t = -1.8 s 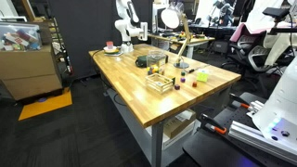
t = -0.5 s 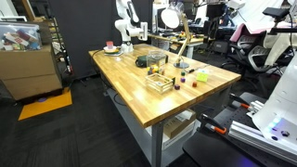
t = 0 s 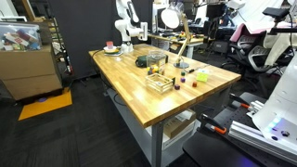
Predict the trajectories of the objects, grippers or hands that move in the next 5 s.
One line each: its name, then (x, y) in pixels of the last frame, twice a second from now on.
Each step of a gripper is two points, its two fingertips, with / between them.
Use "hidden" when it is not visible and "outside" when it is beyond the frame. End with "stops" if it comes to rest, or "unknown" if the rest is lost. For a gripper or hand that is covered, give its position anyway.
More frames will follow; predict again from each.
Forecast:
gripper: (211, 38)/(205, 43) (212, 45)/(203, 48) (216, 50)/(205, 52) (217, 52)/(205, 53) (209, 57)/(197, 56) (209, 57)/(197, 56) (213, 62)/(200, 61) (209, 66)/(196, 63) (209, 66)/(196, 63) (210, 68)/(198, 67) (208, 71)/(196, 70)

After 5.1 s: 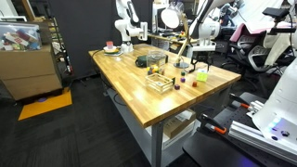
Rubik's cube: (202, 76) (202, 76) (202, 76) (202, 76) (202, 76) (202, 75) (202, 70) (207, 67) (209, 67) (209, 68) (210, 69)
gripper: (208, 70)/(195, 70) (207, 70)/(194, 69) (210, 69)/(198, 69) (210, 73)/(197, 72) (210, 74)/(198, 72) (208, 74)/(198, 73) (209, 71)/(200, 68) (212, 67)/(204, 63) (215, 69)/(207, 66) stops

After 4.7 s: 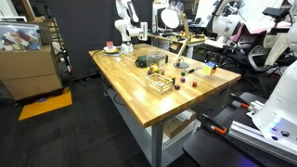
gripper: (215, 69)/(207, 66) (214, 71)/(206, 67) (215, 74)/(207, 70) (215, 74)/(207, 71) (215, 73)/(205, 69) (211, 69)/(200, 66) (213, 68)/(199, 66) (212, 68)/(199, 66) (211, 71)/(198, 70) (208, 79)/(195, 79) (207, 79)/(194, 80)

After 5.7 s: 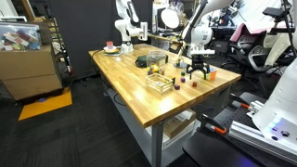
small red block: (194, 84) (194, 84) (194, 84) (194, 84) (194, 84) (194, 84) (194, 84) (194, 84) (193, 84) (190, 81) (180, 71)
gripper: (204, 80)/(191, 80) (201, 81)/(188, 80) (202, 82)/(188, 80) (201, 82)/(188, 80) (197, 80)/(184, 78) (199, 85)/(186, 83) (201, 85)/(188, 83) (202, 85)/(189, 83) (198, 87)/(192, 86) (192, 84)/(188, 83) (183, 72)/(179, 72)

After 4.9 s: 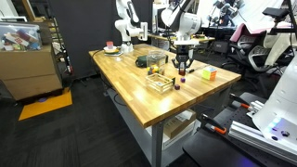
small red block: (182, 73) (176, 64) (167, 57) (164, 55) (162, 51) (159, 49) (158, 58) (157, 67) stops
gripper: (184, 75)/(180, 75) (178, 66)/(174, 66) (169, 58)/(165, 59) (165, 56)/(162, 56) (165, 53)/(161, 54) (160, 49)/(157, 50) (160, 50)/(157, 51) (160, 49)/(154, 52) (160, 46)/(150, 49) (161, 44)/(150, 46) (179, 57)/(166, 59)

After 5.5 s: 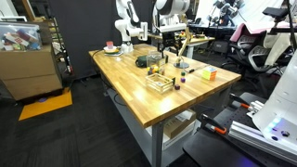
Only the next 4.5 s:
gripper: (177, 56)/(163, 58) (179, 57)/(166, 59) (185, 64)/(172, 66) (190, 69)/(177, 70) (190, 70)/(177, 71) (189, 76)/(177, 76) (189, 78)/(178, 77) stops

